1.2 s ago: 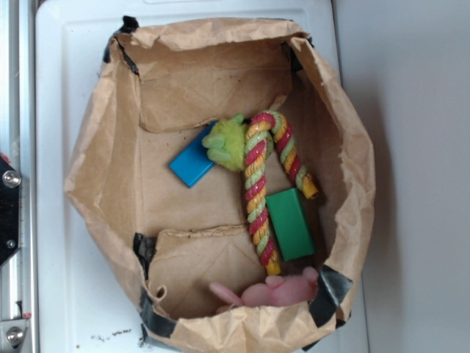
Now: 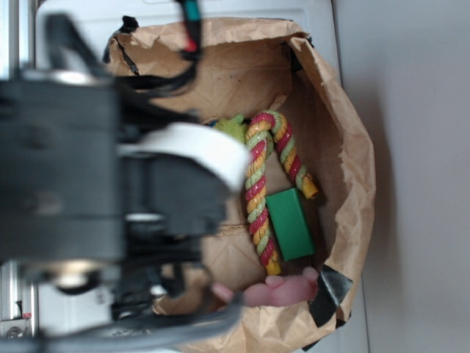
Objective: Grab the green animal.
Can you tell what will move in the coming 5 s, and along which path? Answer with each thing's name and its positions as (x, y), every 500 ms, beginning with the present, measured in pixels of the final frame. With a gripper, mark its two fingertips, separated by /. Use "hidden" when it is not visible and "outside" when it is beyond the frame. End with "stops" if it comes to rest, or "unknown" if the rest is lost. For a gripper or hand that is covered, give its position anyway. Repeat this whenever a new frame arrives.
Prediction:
black robot gripper: (167, 132)/(162, 254) (217, 120)/(208, 235) (236, 99)/(214, 204) (227, 99)/(205, 198) (218, 99)/(195, 192) (212, 99)/(191, 188) (208, 99)/(190, 187) (207, 99)/(191, 186) (221, 99)/(204, 182) (241, 99)/(224, 177) (239, 102)/(225, 177)

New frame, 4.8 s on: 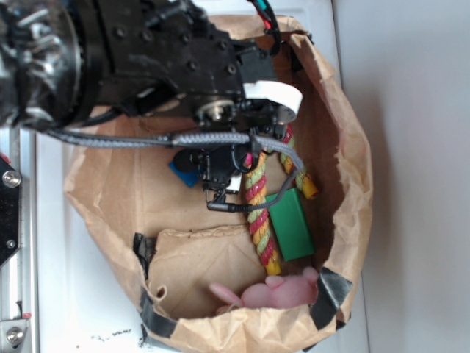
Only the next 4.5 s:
multicolored twisted rope: (270, 176) (270, 176) (270, 176) (271, 177) (273, 177) (273, 177) (264, 177) (247, 177) (235, 182) (235, 182)
black robot gripper: (248, 99)/(232, 174) (225, 107)/(214, 182) (211, 112)/(205, 184) (223, 109)/(218, 182) (234, 113)/(230, 177) (234, 129)/(231, 161) (236, 127)/(231, 157) (240, 117)/(234, 151) (245, 107)/(240, 141) (255, 110)/(250, 146)

